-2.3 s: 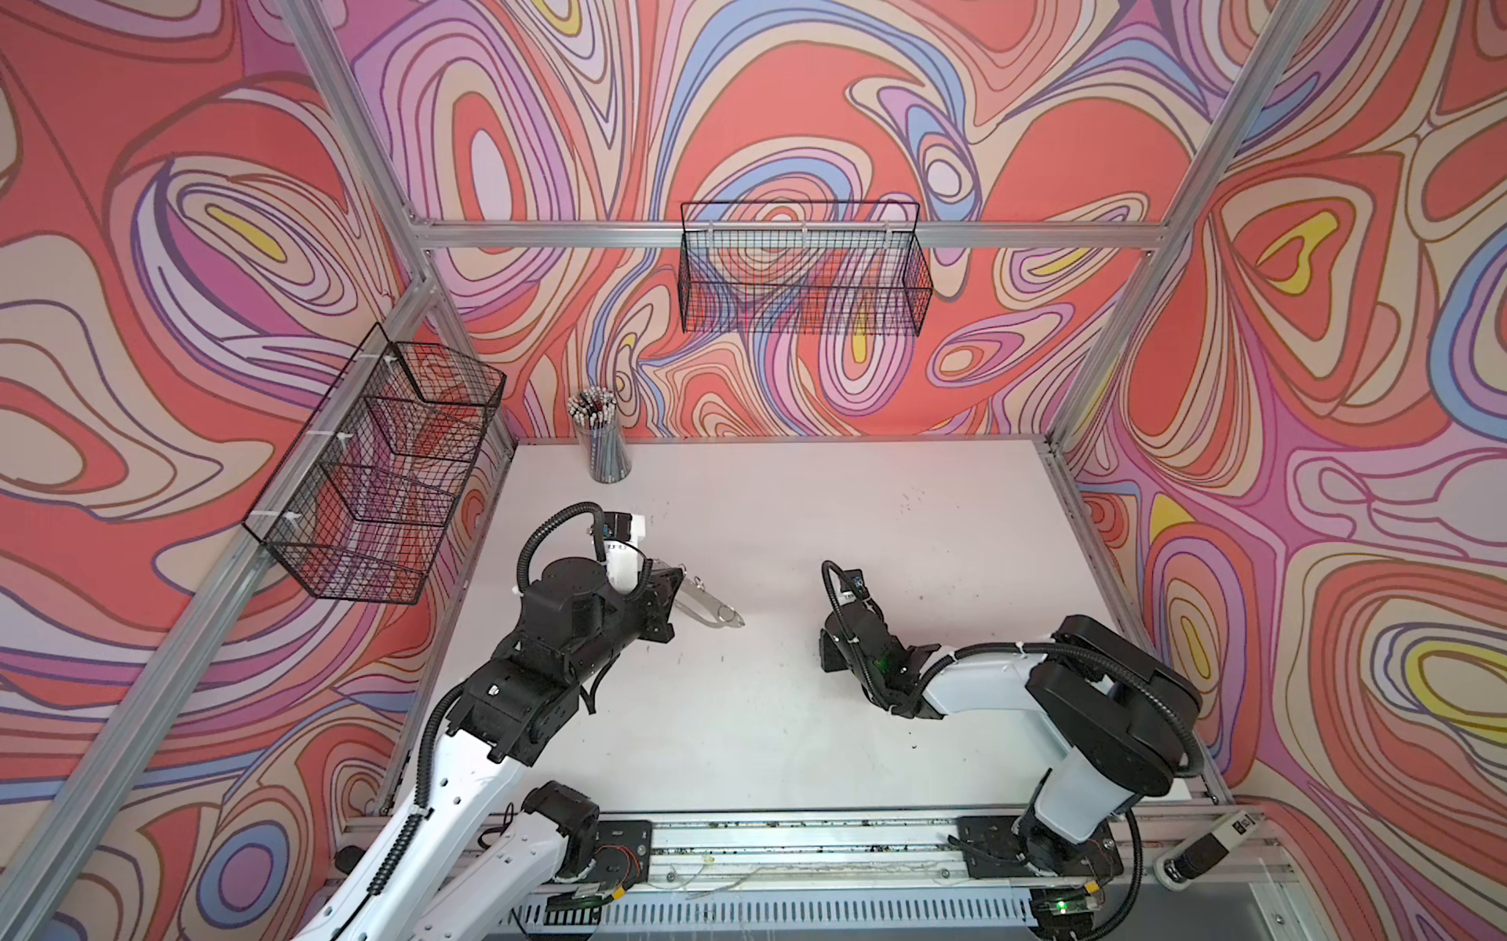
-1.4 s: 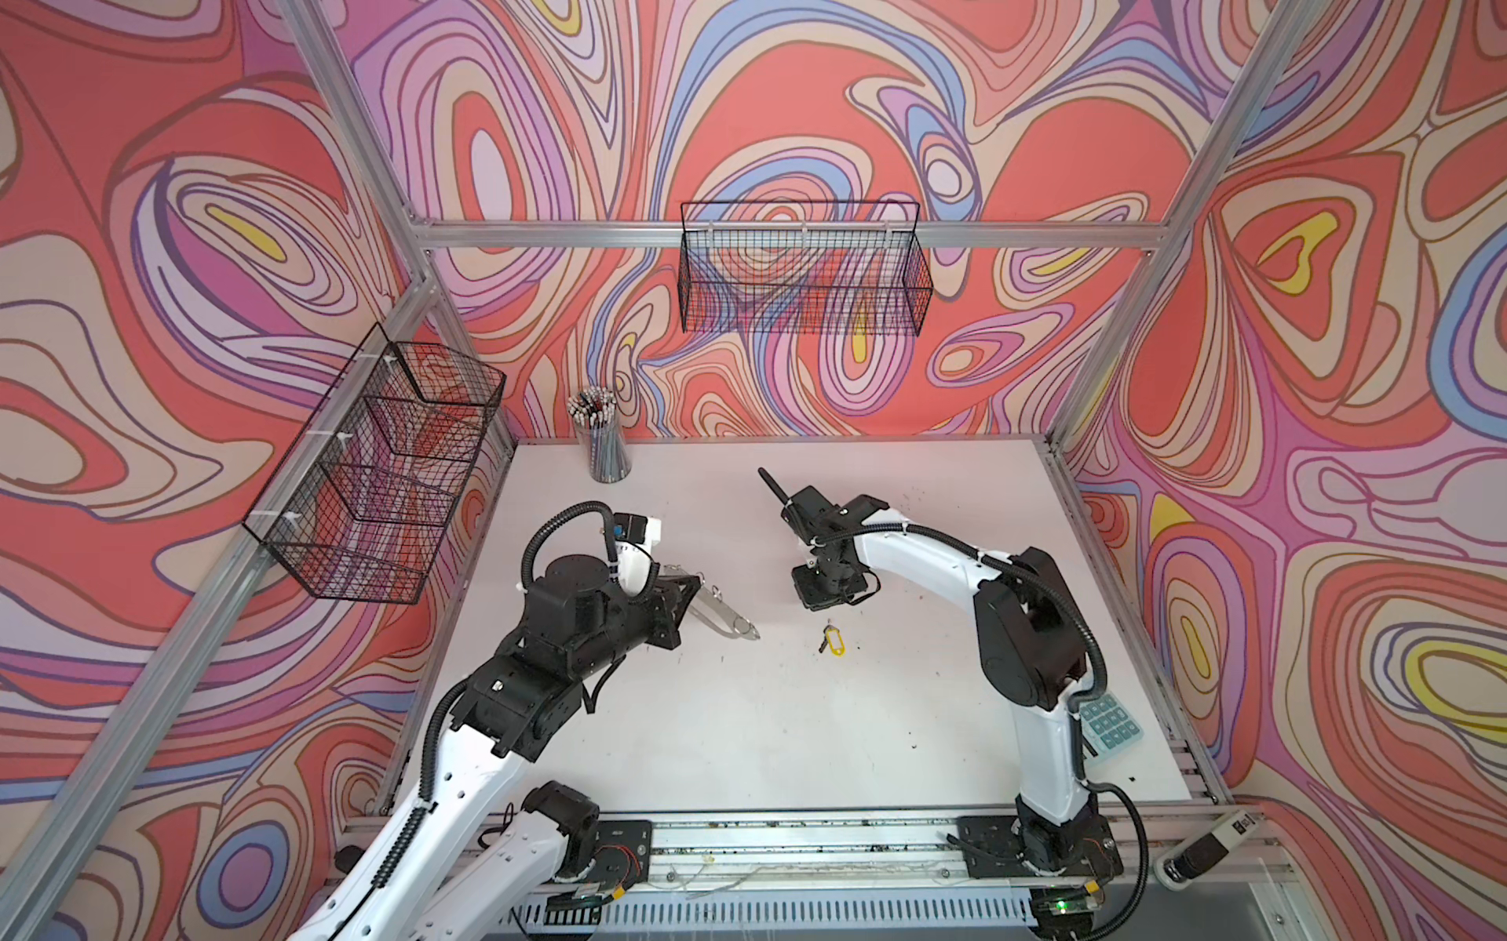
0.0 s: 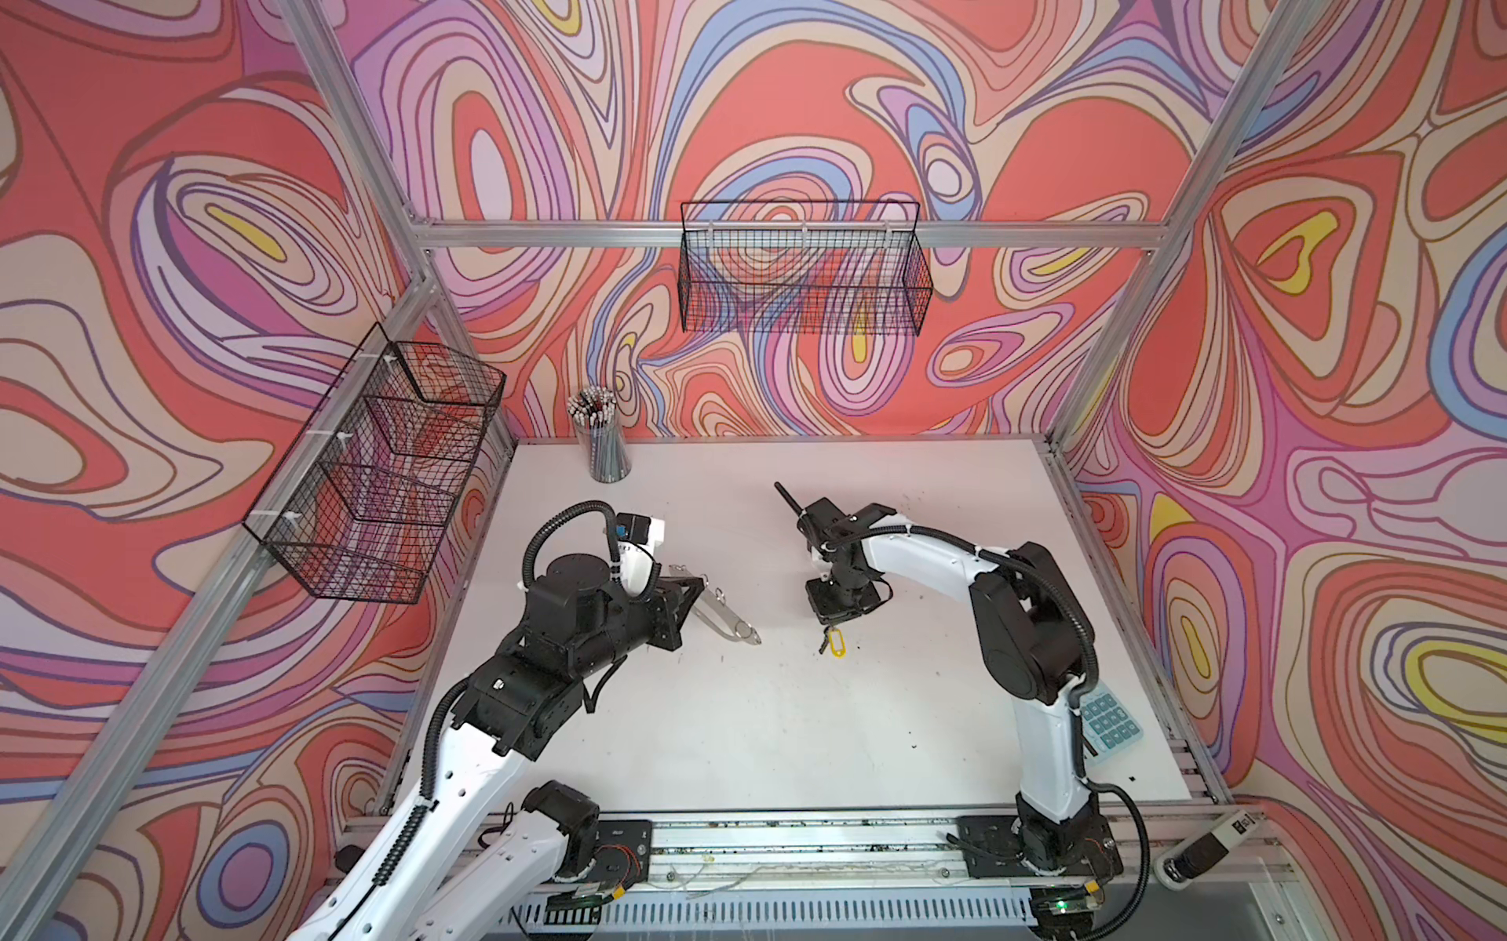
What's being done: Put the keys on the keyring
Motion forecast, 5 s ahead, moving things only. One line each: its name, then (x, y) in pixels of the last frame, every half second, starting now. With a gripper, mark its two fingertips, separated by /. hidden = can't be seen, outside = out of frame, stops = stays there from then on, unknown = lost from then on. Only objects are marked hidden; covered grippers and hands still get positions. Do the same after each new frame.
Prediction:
key with yellow tag: (834, 642) hidden hidden hidden hidden (829, 619) (832, 620) (834, 620) (836, 619) (834, 612) hidden
robot's right gripper: (832, 621)/(833, 621) (833, 611)/(834, 611) (825, 602)/(826, 602) (813, 590)/(827, 589) (808, 557)/(820, 556) (821, 593)/(829, 592) (821, 604)/(827, 603) (822, 601)/(822, 601) (834, 597)/(835, 597) (826, 586)/(827, 586) (813, 581)/(813, 581)

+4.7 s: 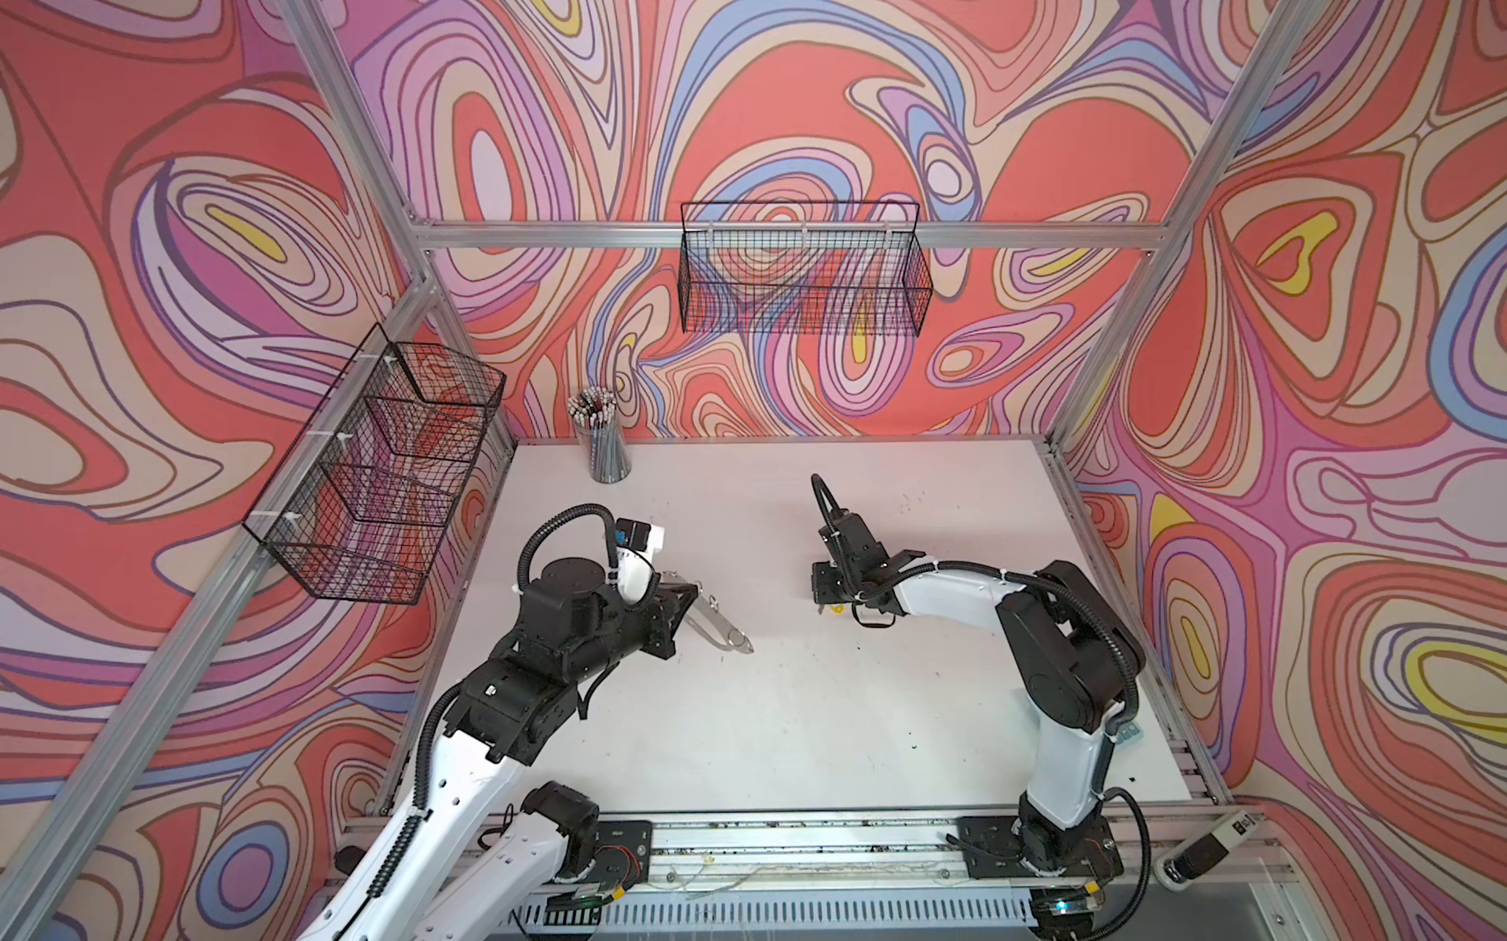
key with yellow tag: (834, 609) hidden hidden hidden (822, 602) (822, 602) (822, 602) (832, 614) (854, 642) stops
robot's right gripper: (823, 581)/(824, 581) (809, 582)/(810, 582) (804, 583)/(811, 583) (792, 552)/(809, 551) (802, 567)/(813, 564) (813, 590)/(820, 588) (813, 585)/(814, 585) (815, 593)/(816, 592) (849, 628)/(850, 628) (848, 642)/(849, 641) (839, 630)/(840, 629)

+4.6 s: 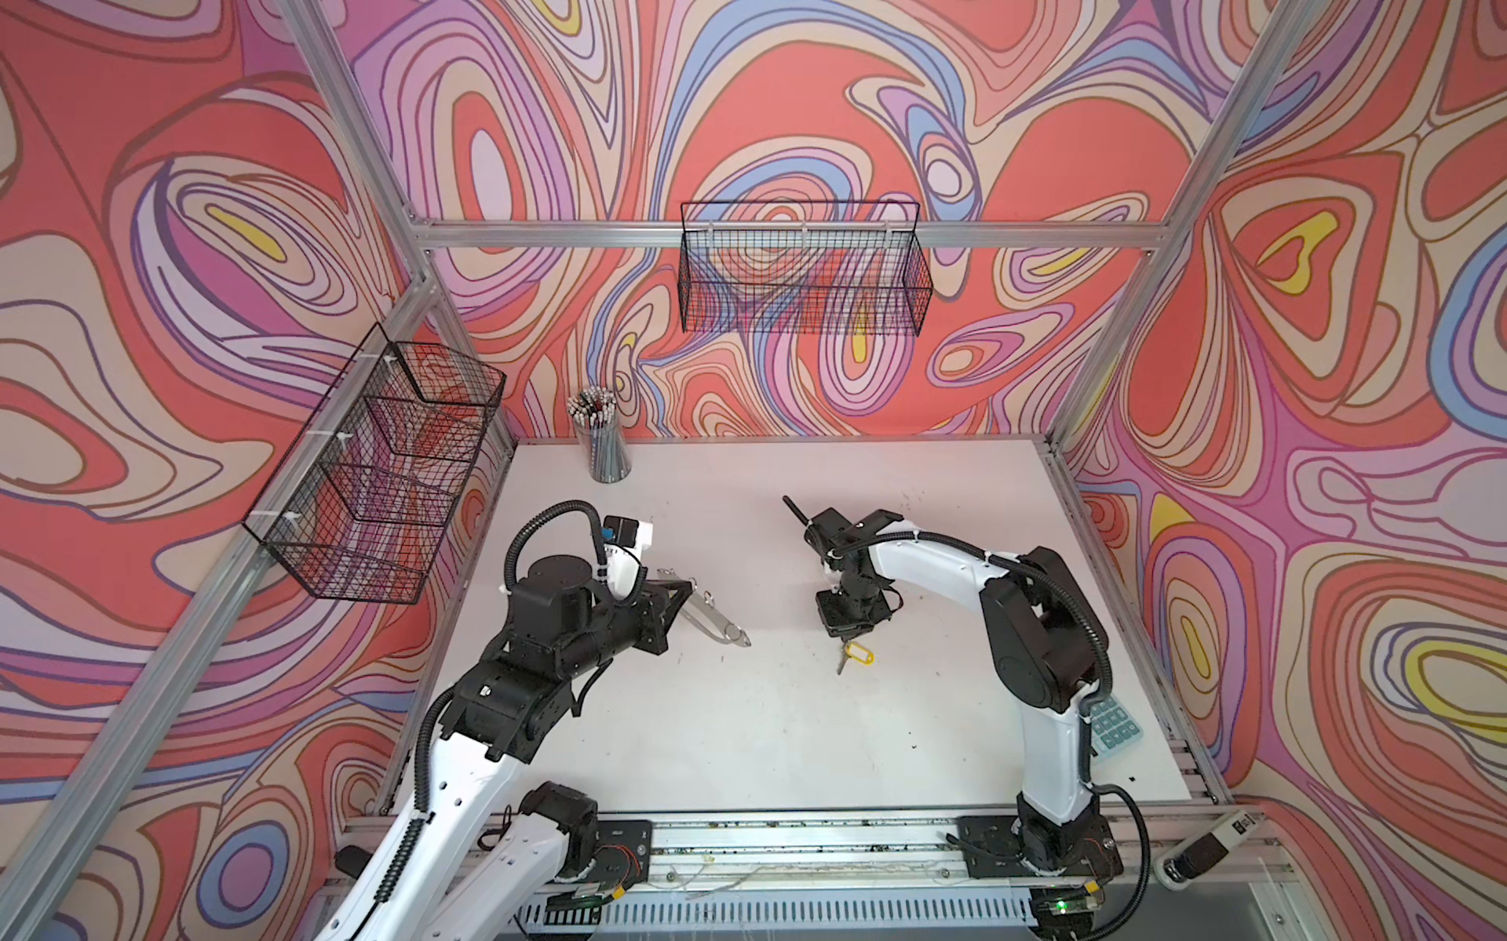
robot's right gripper: (844, 638)/(844, 638) (838, 626)/(839, 626) (839, 630)/(841, 630) (840, 626)/(845, 624) (837, 624)/(843, 622) (836, 627)/(839, 626) (839, 629)/(840, 629) (838, 627)/(839, 627) (839, 616)/(839, 616) stops

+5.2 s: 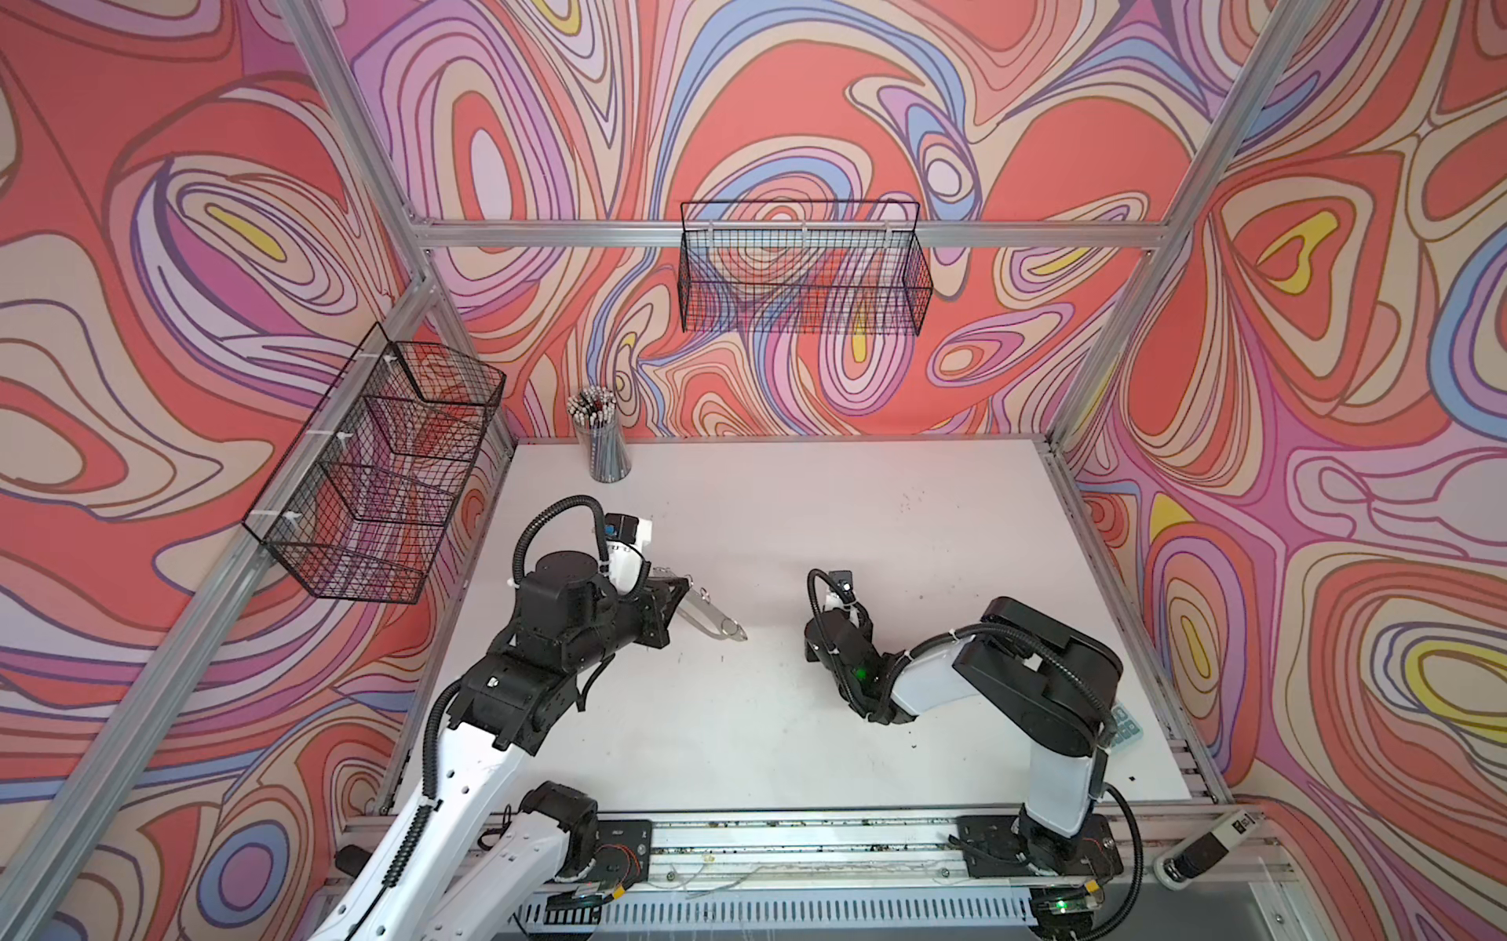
robot's right gripper: (824, 609)/(825, 609) (812, 609)/(830, 608) (791, 567)/(810, 564) (812, 596)/(824, 593) (820, 609)/(829, 607) (823, 615)/(828, 613) (825, 612)/(826, 611) (834, 605)/(835, 605) (827, 605)/(828, 605) stops

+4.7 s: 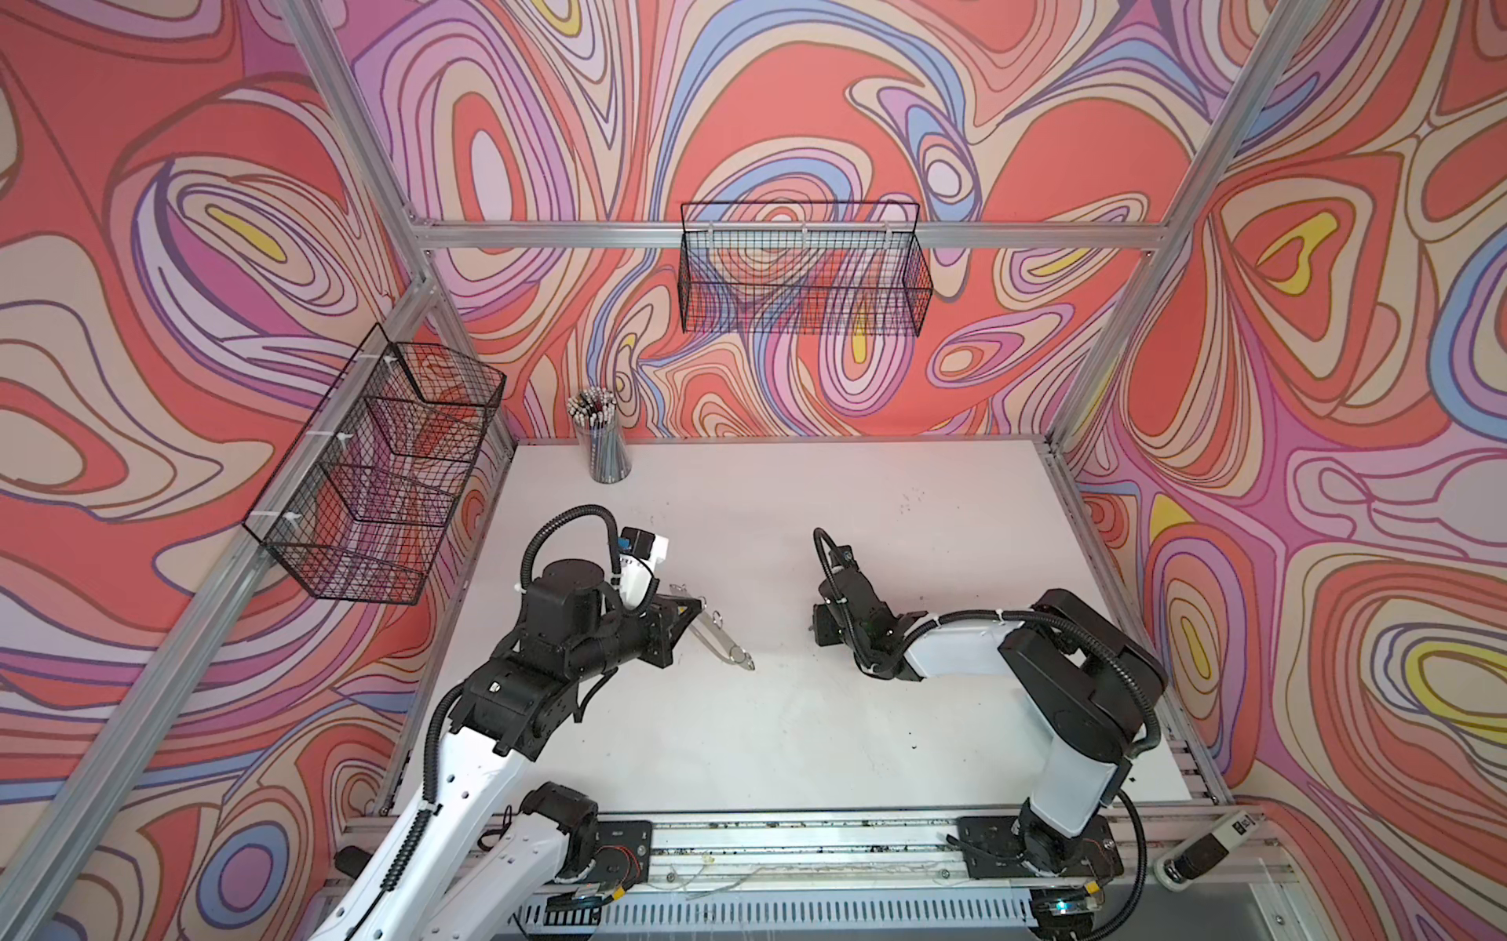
robot's right gripper: (825, 605)/(826, 605) (815, 605)/(817, 605) (788, 577)/(810, 575) (793, 576)/(809, 571) (808, 604)/(820, 598) (816, 603)/(822, 600) (817, 605)/(818, 605) (821, 605)/(822, 605) (823, 597)/(824, 597) (826, 594)/(827, 593) (813, 591)/(829, 591)

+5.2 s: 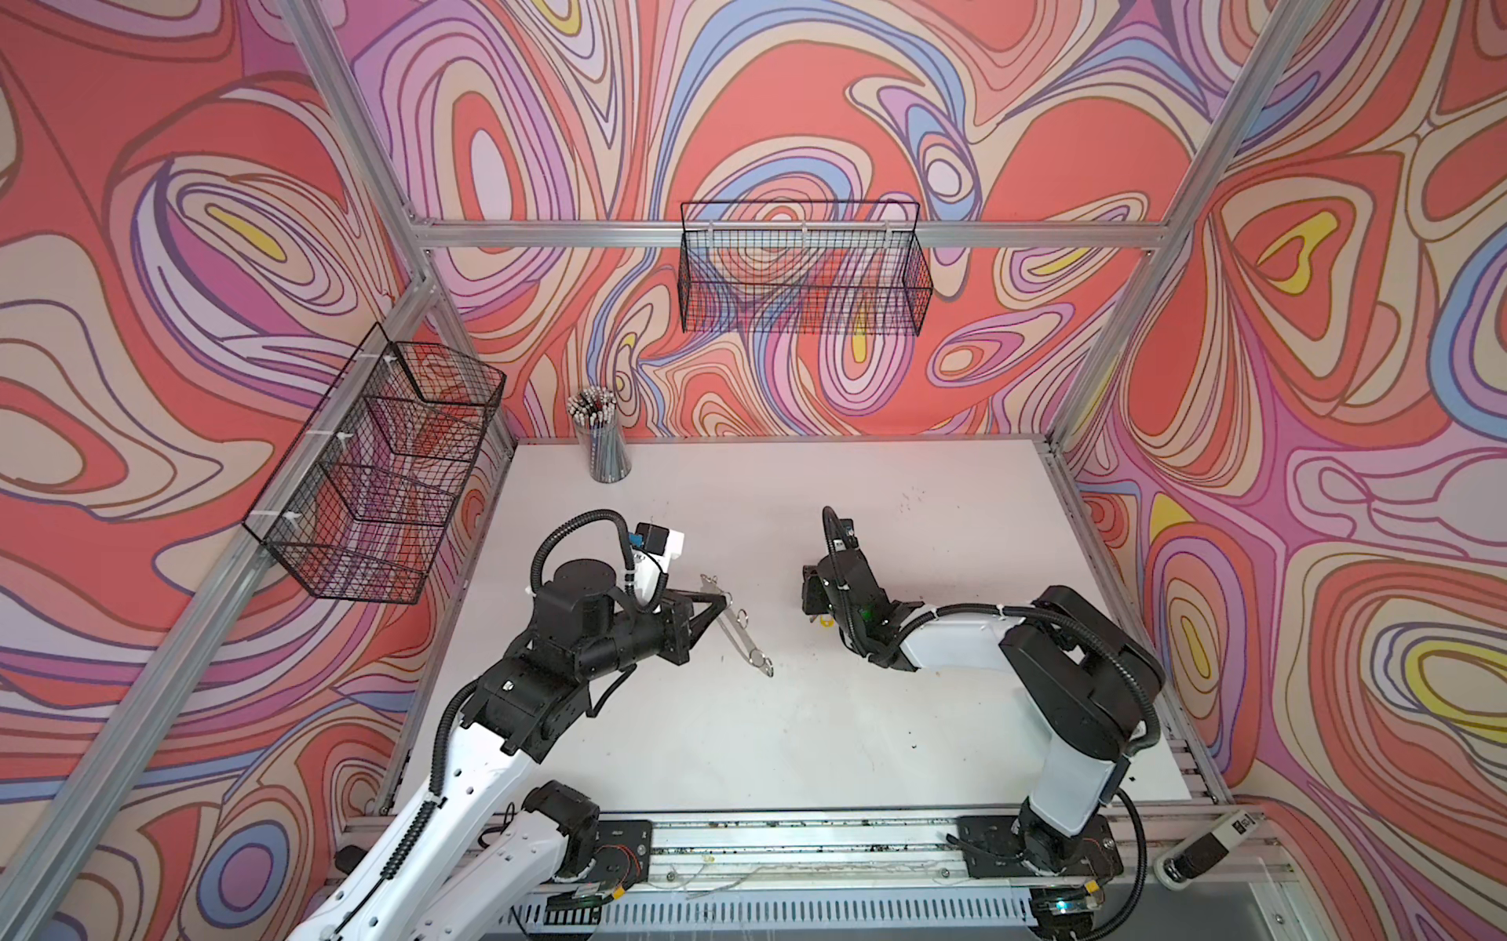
metal keyring holder: (735, 626) (737, 630) (739, 634) (739, 635) (739, 633) (739, 633) (739, 633) (739, 633) (740, 628) (746, 606) (758, 595)
key with yellow tag: (822, 616) (822, 612) (822, 612) (822, 612) (822, 612) (822, 612) (822, 612) (824, 607) (835, 584) (847, 562) (843, 548)
robot's left gripper: (723, 601)/(723, 601) (724, 605)/(724, 605) (727, 609)/(728, 609) (728, 609)/(728, 609) (728, 609)/(728, 609) (728, 609)/(728, 609) (728, 609)/(728, 609) (728, 609)/(728, 609) (727, 607)/(727, 607) (733, 578)/(733, 579) (758, 566)/(758, 566)
robot's right gripper: (804, 569)/(826, 568) (820, 553)/(836, 553) (823, 586)/(837, 588) (820, 596)/(830, 598) (818, 593)/(824, 593) (821, 595)/(825, 595) (824, 595)/(828, 596) (824, 596)/(824, 596) (835, 560)/(835, 560) (850, 552)/(850, 551) (829, 536)/(829, 535)

